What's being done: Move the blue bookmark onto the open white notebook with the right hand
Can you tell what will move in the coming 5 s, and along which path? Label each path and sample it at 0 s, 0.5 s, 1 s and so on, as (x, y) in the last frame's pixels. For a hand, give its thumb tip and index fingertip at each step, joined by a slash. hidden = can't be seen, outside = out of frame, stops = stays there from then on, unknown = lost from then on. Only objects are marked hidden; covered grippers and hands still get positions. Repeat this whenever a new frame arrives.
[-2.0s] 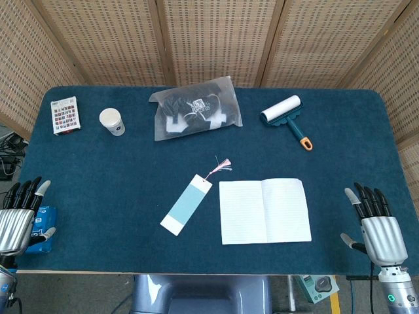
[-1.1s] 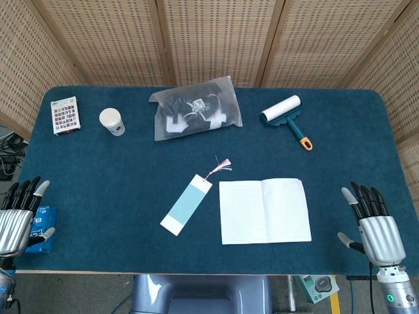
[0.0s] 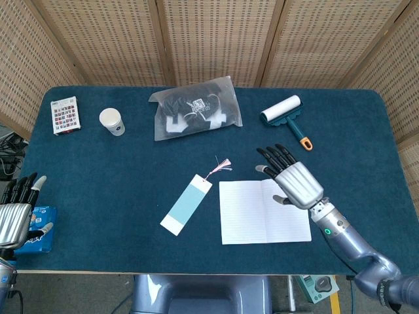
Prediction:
left robot hand: (52, 224)/(45, 177) (50, 222)/(41, 175) (52, 222)/(45, 175) (54, 222)/(47, 176) (56, 223)/(50, 177) (57, 224)/(52, 177) (58, 224)/(53, 178) stops
right robot hand: (274, 197)/(256, 168) (226, 207)/(204, 186) (213, 215)/(191, 198) (204, 214)/(179, 199) (200, 211)/(174, 197) (200, 211)/(175, 197) (198, 211)/(172, 198) (197, 211)/(172, 198) (195, 212)/(170, 200) (194, 212)/(170, 200) (191, 211)/(169, 200)

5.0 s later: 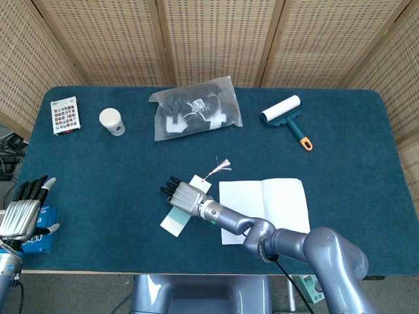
blue bookmark with pink tassel: (187, 205) (188, 206) (185, 209) (194, 201) (206, 199) (216, 203) (226, 208) (230, 212) (230, 212) (242, 206) (245, 207)
left robot hand: (59, 224)/(55, 179) (60, 225)/(56, 179) (60, 225)/(56, 179) (62, 226)/(59, 179) (63, 227)/(62, 180) (65, 227)/(65, 182) (67, 229)/(68, 183) stops
right robot hand: (191, 211)/(169, 200) (185, 210)/(168, 202) (180, 210)/(166, 205) (190, 203)/(175, 196) (201, 201)/(187, 194) (211, 204)/(197, 198) (222, 210)/(208, 206) (226, 215)/(212, 213) (227, 215)/(212, 215) (238, 209)/(225, 209) (240, 211)/(227, 211)

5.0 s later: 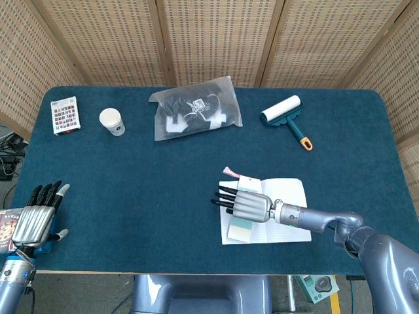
left robot hand: (67, 230)/(69, 184) (65, 228)/(65, 183) (63, 227)/(62, 181) stops
right robot hand: (240, 211)/(227, 211) (245, 212)/(231, 211) (248, 213)/(234, 212) (251, 215)/(225, 207) (256, 201)/(228, 184) (253, 204)/(221, 174) (243, 208)/(215, 176) (243, 212)/(215, 180) (245, 219)/(214, 186) (246, 222)/(215, 190) (248, 223)/(216, 193)

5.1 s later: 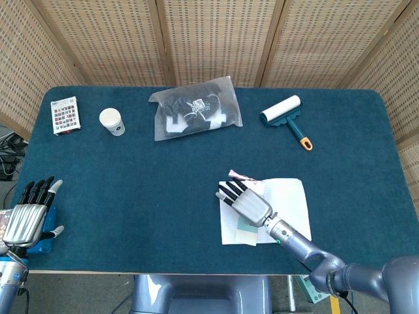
right robot hand: (249, 223)/(216, 194) (249, 223)/(217, 196) (250, 224)/(217, 199) (250, 224)/(217, 202) (251, 224)/(219, 203) (253, 224)/(221, 204) (255, 224)/(221, 205) (255, 224)/(221, 202) (255, 222)/(222, 201) (257, 219)/(225, 198) (262, 208)/(233, 182)

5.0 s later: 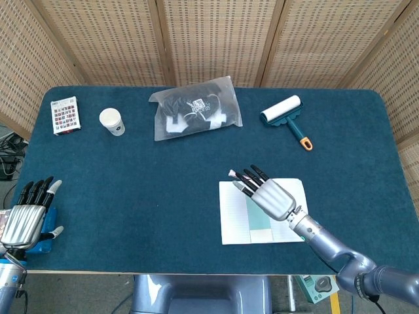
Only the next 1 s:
right robot hand: (262, 208)/(233, 182) (276, 209)/(255, 173) (304, 213)/(300, 169)

